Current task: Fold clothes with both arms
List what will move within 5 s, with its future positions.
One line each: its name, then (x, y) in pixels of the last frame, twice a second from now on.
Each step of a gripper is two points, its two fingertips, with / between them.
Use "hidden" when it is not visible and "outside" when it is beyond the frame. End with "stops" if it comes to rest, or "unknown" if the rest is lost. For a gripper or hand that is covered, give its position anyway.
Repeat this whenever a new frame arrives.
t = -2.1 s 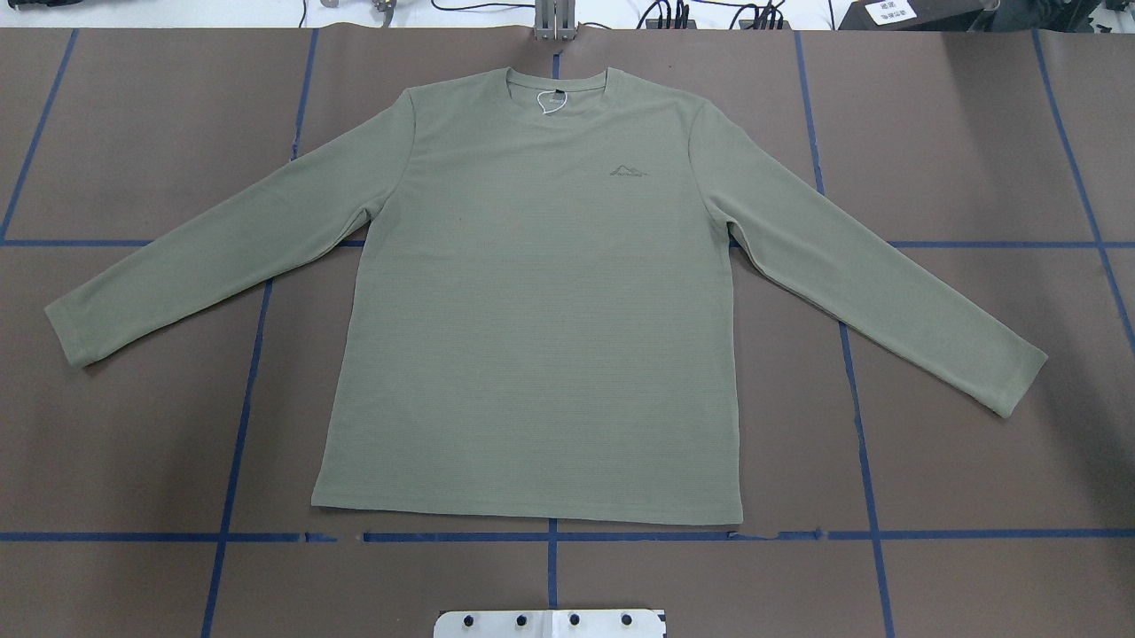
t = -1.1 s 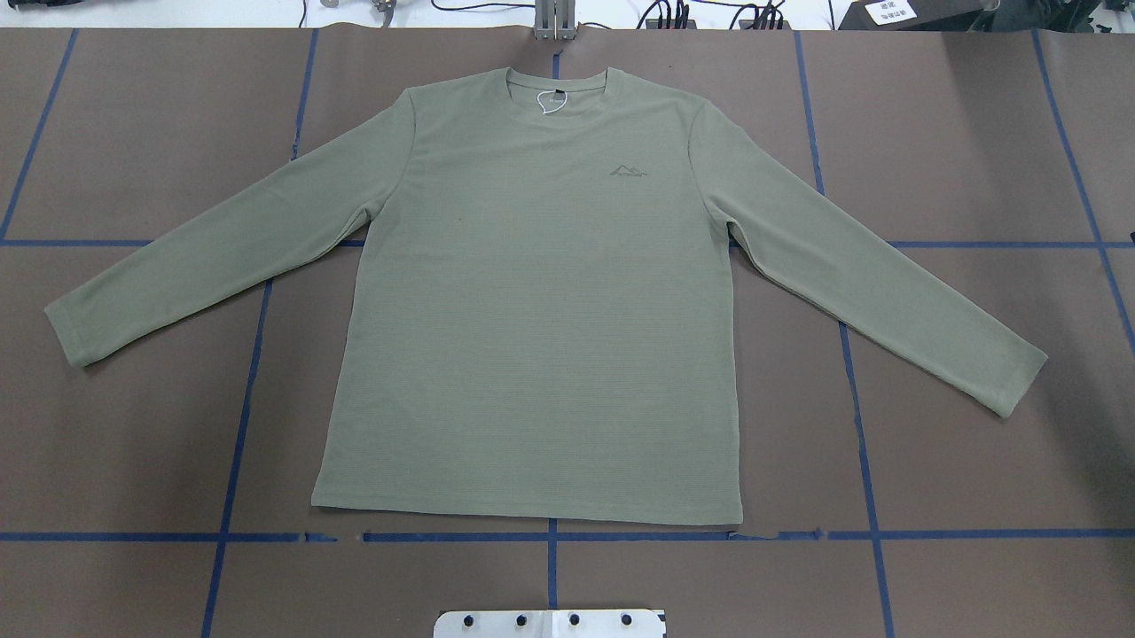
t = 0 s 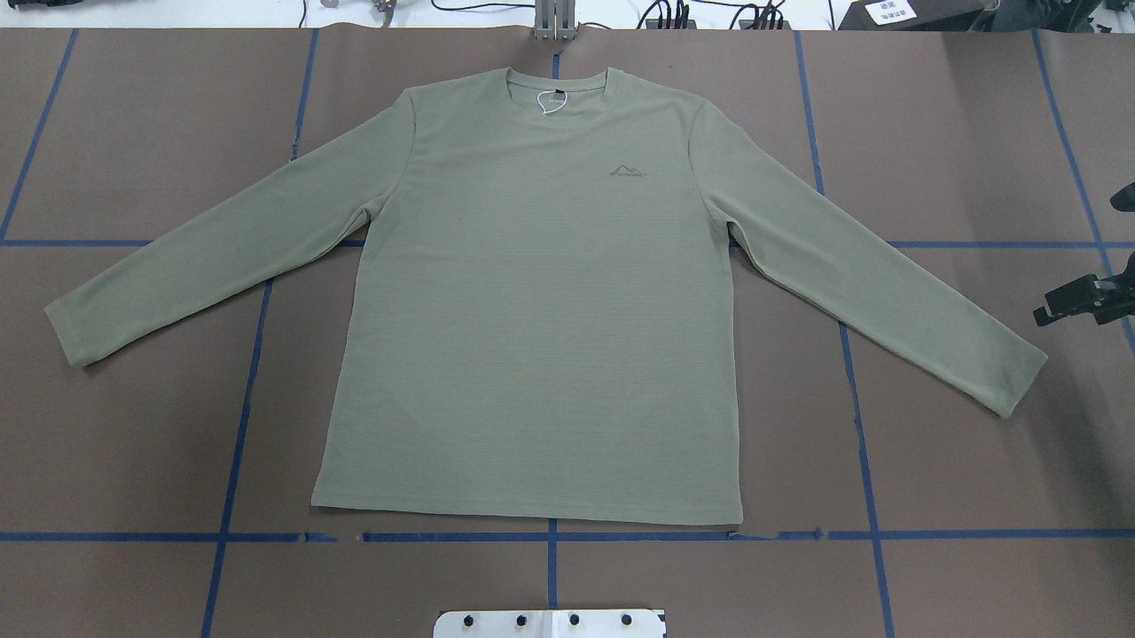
green long-sleeve shirt: (543, 296) (543, 296) (543, 296) (543, 296) (543, 296) (534, 296) (521, 295) (507, 294) (493, 297) stops
robot's right gripper: (1037, 321)/(1092, 319) (1011, 338)/(1060, 346) (1019, 344)/(1055, 352) (1020, 348)/(1054, 357) (1024, 354)/(1039, 358) (1024, 350)/(1026, 351) (920, 307)/(922, 308) (679, 197)/(681, 198) (437, 162)/(439, 163) (379, 192)/(381, 193) (387, 180)/(389, 182)

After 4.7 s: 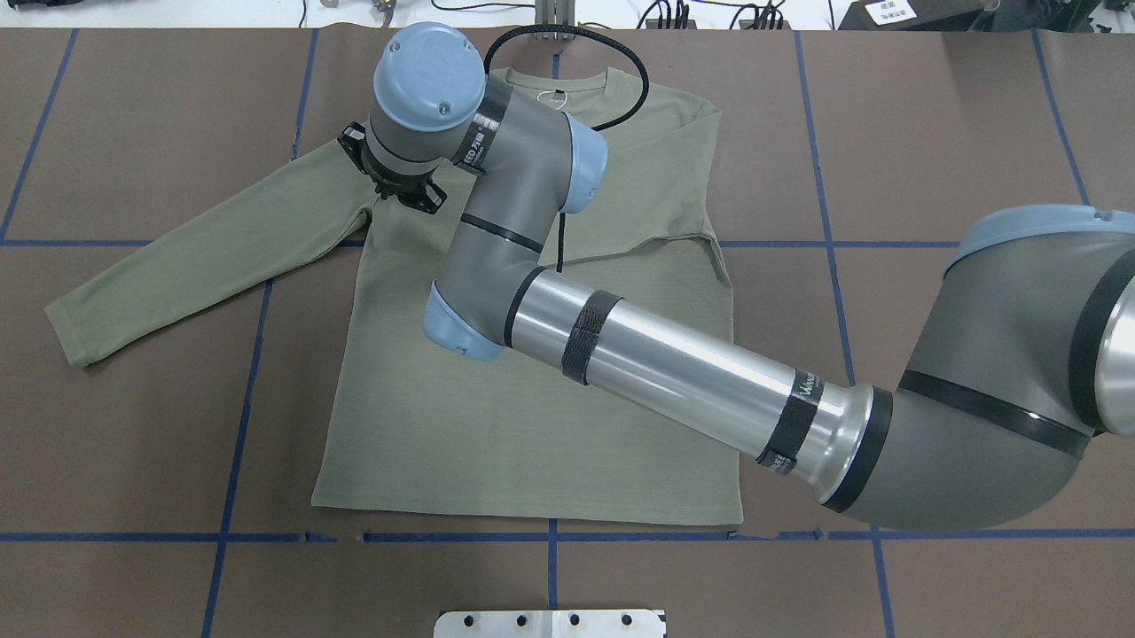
robot's left gripper: outside outside outside outside outside outside/(34, 268) (11, 285)/(48, 288) (32, 294)/(68, 298) (40, 303)/(75, 308) (47, 307)/(74, 311) (67, 307)/(71, 308)
robot's right gripper: (382, 189)/(384, 191) (382, 183)/(384, 184) (350, 173)/(383, 198) (361, 124)/(416, 171) (466, 119)/(518, 170) (549, 144)/(600, 195) (557, 150)/(607, 201) (555, 158)/(605, 207) (586, 149)/(635, 199) (640, 135)/(690, 184) (644, 134)/(694, 183)

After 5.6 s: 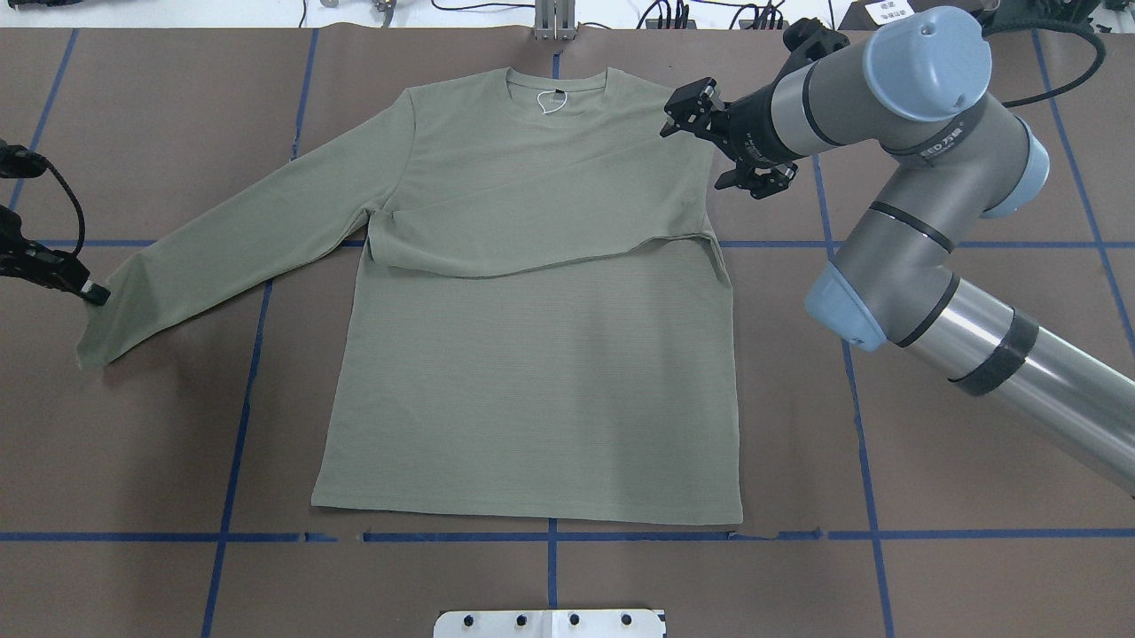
green long-sleeve shirt: (493, 298) (513, 300) (533, 303) stops
robot's left gripper: (108, 298)/(109, 298) (241, 209)/(242, 209) (486, 118)/(487, 117) (640, 139)/(641, 138) (672, 166)/(674, 165) (679, 189)/(720, 170) (662, 202)/(709, 172) (539, 244)/(580, 216) (448, 270)/(487, 245) (416, 288)/(457, 262) (415, 290)/(456, 264)
robot's right gripper: (668, 133)/(718, 181) (773, 144)/(825, 183) (868, 150)/(922, 182) (946, 163)/(1002, 189) (961, 174)/(1017, 201) (957, 174)/(1013, 201) (884, 193)/(940, 221) (767, 271)/(820, 310) (703, 393)/(759, 434) (713, 480)/(763, 523) (713, 496)/(760, 538)

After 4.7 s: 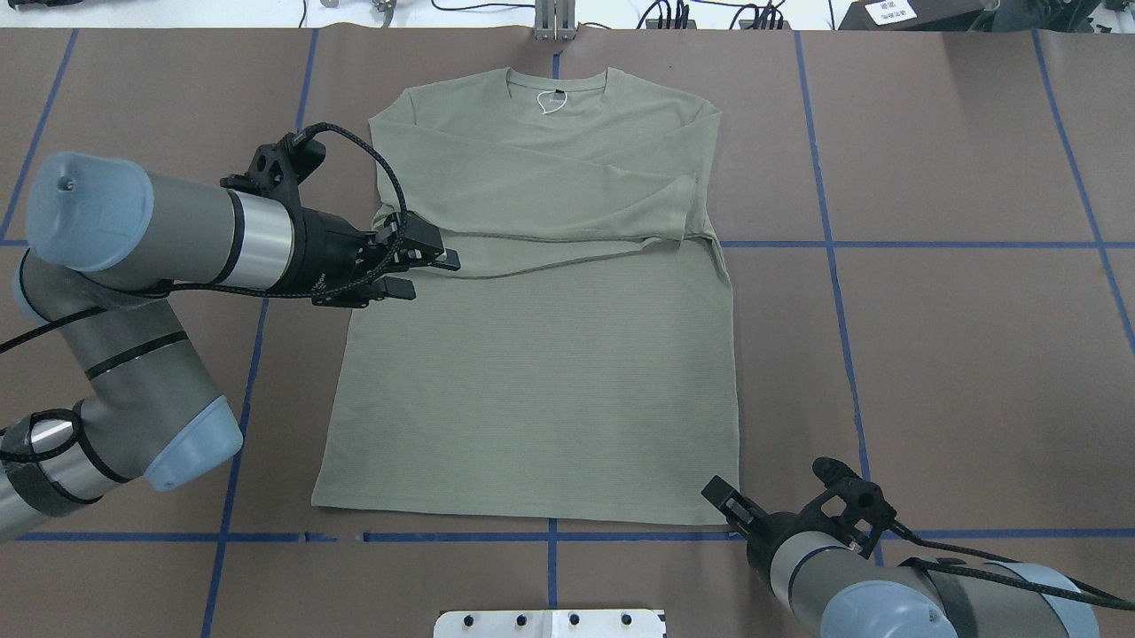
robot's left gripper: (416, 289)/(456, 263) (414, 290)/(455, 264) (413, 290)/(453, 264) (412, 289)/(453, 263) (411, 290)/(451, 264) (393, 308)/(434, 283) (350, 402)/(395, 382) (332, 463)/(382, 446) (328, 503)/(376, 487) (324, 508)/(365, 494) (347, 503)/(350, 502)
robot's right gripper: (715, 490)/(764, 534) (713, 497)/(760, 538) (716, 499)/(762, 539) (718, 501)/(759, 536) (734, 513)/(739, 518) (731, 512)/(733, 514) (751, 501)/(752, 503) (770, 503)/(771, 505) stops

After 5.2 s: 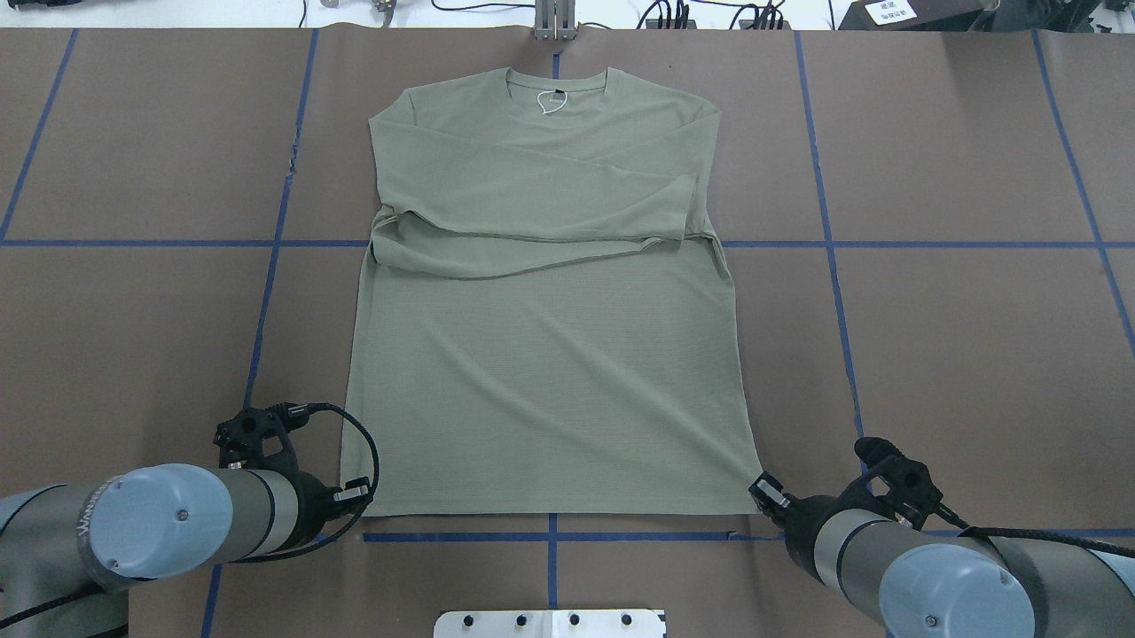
green long-sleeve shirt: (546, 305) (550, 335) (553, 345) (549, 290) (541, 248) (539, 233) (541, 228) stops
robot's left gripper: (350, 504)/(353, 503) (340, 548)/(343, 547) (354, 552)/(357, 551) (364, 362)/(366, 361) (329, 222)/(331, 221) (342, 174)/(345, 174) (353, 171)/(355, 170) stops
robot's right gripper: (765, 504)/(767, 506) (775, 544)/(777, 545) (800, 510)/(802, 512) (758, 367)/(760, 368) (742, 228)/(744, 229) (715, 171)/(717, 172) (712, 158)/(714, 159) (707, 152)/(708, 153) (707, 148)/(708, 149) (709, 141)/(710, 142) (709, 128)/(710, 128)

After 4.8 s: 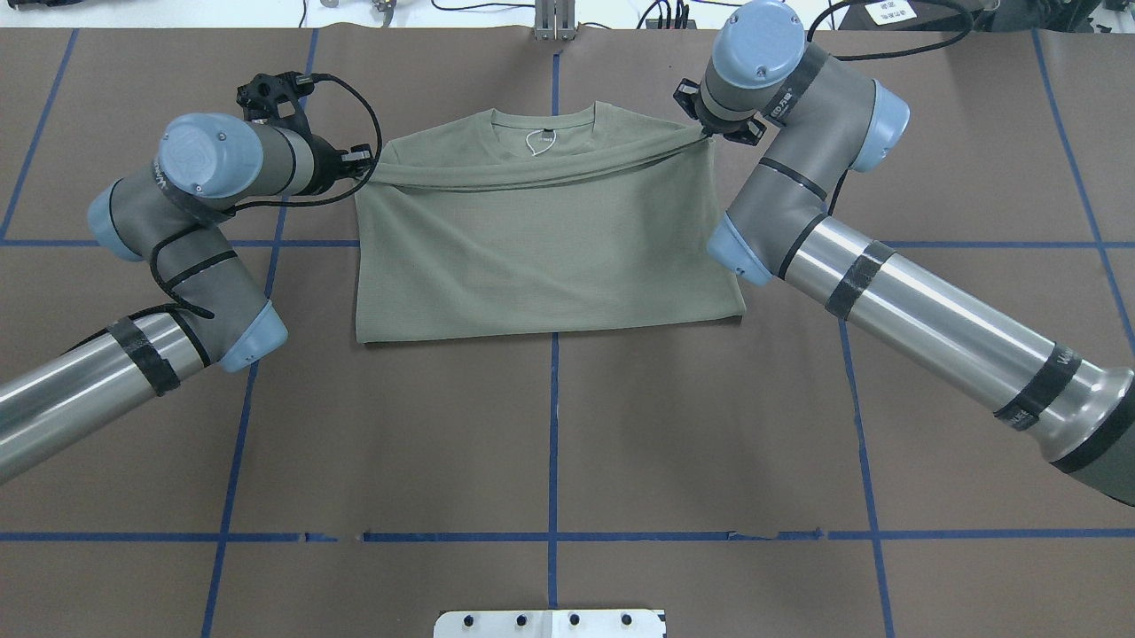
robot's left gripper: (357, 170)/(359, 170) (355, 171)/(357, 171) (349, 168)/(365, 164) (347, 163)/(374, 156) (349, 156)/(378, 148) stops
robot's right gripper: (708, 130)/(710, 131) (713, 131)/(715, 132) (704, 125)/(715, 132) (686, 121)/(718, 141) (714, 214)/(747, 241) (716, 271)/(752, 301) (721, 282)/(752, 308) (727, 289)/(753, 310) (731, 297)/(746, 310) (734, 305)/(735, 306) (766, 332)/(767, 333)

